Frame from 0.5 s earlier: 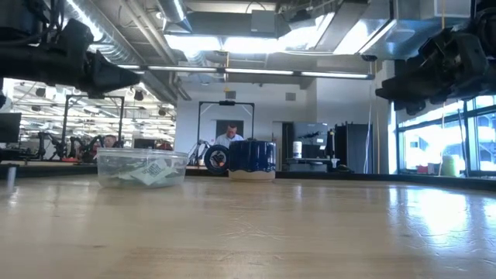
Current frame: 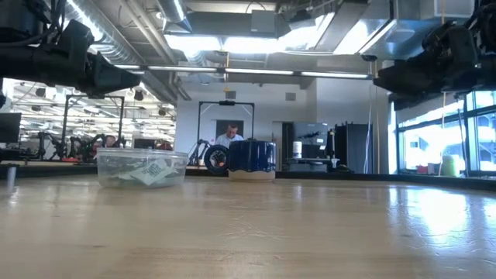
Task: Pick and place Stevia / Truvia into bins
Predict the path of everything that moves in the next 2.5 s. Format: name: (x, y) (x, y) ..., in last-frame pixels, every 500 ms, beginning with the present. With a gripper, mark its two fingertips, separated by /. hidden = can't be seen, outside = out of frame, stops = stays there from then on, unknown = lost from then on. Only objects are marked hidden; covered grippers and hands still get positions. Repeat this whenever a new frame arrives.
robot's right gripper: (377, 75)/(373, 82) (378, 91)/(374, 98) stops

